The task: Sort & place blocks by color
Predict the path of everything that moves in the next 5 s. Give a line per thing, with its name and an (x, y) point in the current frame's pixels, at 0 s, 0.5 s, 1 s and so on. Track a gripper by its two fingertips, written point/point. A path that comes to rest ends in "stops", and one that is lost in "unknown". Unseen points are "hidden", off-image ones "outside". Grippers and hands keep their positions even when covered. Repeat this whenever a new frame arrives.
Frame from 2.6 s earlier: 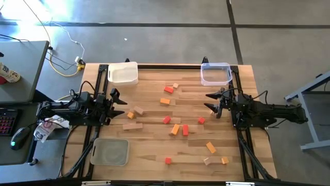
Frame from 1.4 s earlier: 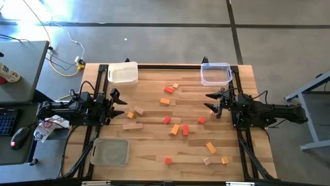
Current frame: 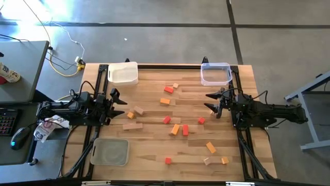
robot's left gripper: (127, 105)/(125, 112) (127, 105)/(125, 112) (128, 100)/(126, 107) (128, 99)/(126, 106) (128, 99)/(126, 106) (128, 97)/(127, 103) stops
robot's right gripper: (204, 103)/(205, 96) (204, 103)/(205, 96) (204, 102)/(205, 96) (207, 98)/(206, 93) (208, 94)/(207, 88) (199, 103)/(201, 97) (196, 113)/(200, 108) (197, 119)/(202, 113) (200, 123)/(205, 117) (200, 124)/(205, 118) (201, 122)/(203, 119)

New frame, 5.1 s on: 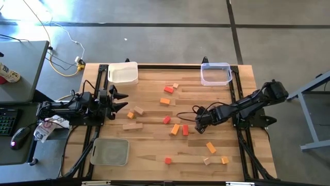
red cube: hidden hidden (200, 84) (205, 67) (209, 66) hidden hidden hidden (216, 77) hidden hidden
robot's left gripper: (129, 97)/(129, 103) (130, 98)/(129, 104) (129, 97)/(130, 103) (131, 93)/(132, 100) (136, 97)/(137, 103) (140, 97)/(141, 103) (143, 105)/(143, 112) (142, 108)/(141, 115) stops
robot's right gripper: (200, 121)/(202, 119) (198, 109)/(200, 106) (197, 85)/(199, 83) (205, 65)/(208, 64) (206, 70)/(209, 70) (210, 73)/(213, 73) (211, 74)/(214, 74) (209, 74)/(215, 74) (206, 71)/(211, 72) (199, 77)/(204, 76) (195, 81)/(199, 79)

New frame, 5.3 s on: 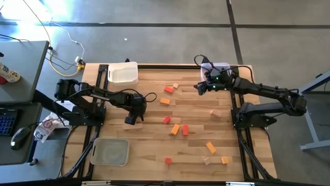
robot's left gripper: (139, 109)/(138, 114) (142, 109)/(141, 113) (141, 109)/(140, 112) (134, 116)/(134, 119) (122, 131)/(121, 135) (114, 140)/(114, 143) (115, 142)/(115, 146) (115, 142)/(116, 146) (115, 142)/(116, 148) (119, 147)/(118, 152) (129, 142)/(127, 147)
robot's right gripper: (193, 87)/(197, 85) (195, 100)/(199, 97) (201, 109)/(205, 105) (207, 115)/(211, 111) (203, 118)/(207, 115) (196, 124)/(199, 121) (199, 138)/(203, 136) (197, 141)/(200, 137) (201, 135)/(205, 131) (207, 144)/(211, 139) (209, 150)/(214, 145)

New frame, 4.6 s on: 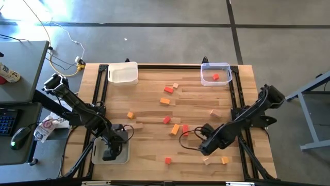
orange rectangular block: (211, 148) hidden hidden hidden hidden hidden hidden (170, 99) (169, 95) (168, 93) (169, 92)
robot's left gripper: (121, 147)/(120, 152) (130, 140)/(128, 146) (134, 135)/(131, 141) (134, 134)/(132, 140) (137, 128)/(136, 134) (144, 115)/(144, 120) (153, 101)/(154, 106) (158, 95)/(160, 99) (158, 91)/(161, 95) (160, 91)/(163, 94) (166, 92)/(169, 95)
robot's right gripper: (207, 144)/(212, 139) (209, 150)/(214, 145) (211, 151)/(216, 147) (212, 152)/(216, 148) (209, 149)/(211, 147) (195, 137)/(197, 134) (180, 120)/(181, 117) (173, 106)/(174, 102) (171, 97)/(172, 94) (173, 95)/(173, 91) (174, 94)/(174, 91)

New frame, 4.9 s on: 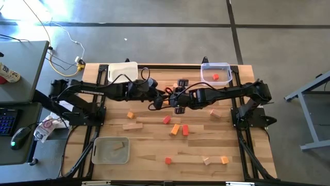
robot's left gripper: (166, 93)/(168, 96) (169, 89)/(171, 92) (169, 89)/(172, 92) (170, 90)/(171, 91) (170, 90)/(171, 91) (170, 91)/(170, 92) (167, 89)/(167, 90) (148, 80)/(149, 81) (133, 71)/(134, 72) (127, 72)/(128, 72) (123, 70)/(125, 71)
robot's right gripper: (174, 94)/(174, 91) (175, 94)/(175, 90) (174, 91)/(175, 88) (174, 91)/(174, 88) (174, 92)/(175, 89) (174, 94)/(175, 87) (175, 96)/(176, 87) (176, 100)/(178, 92) (176, 111)/(178, 102) (182, 120)/(184, 112) (185, 131)/(188, 123)

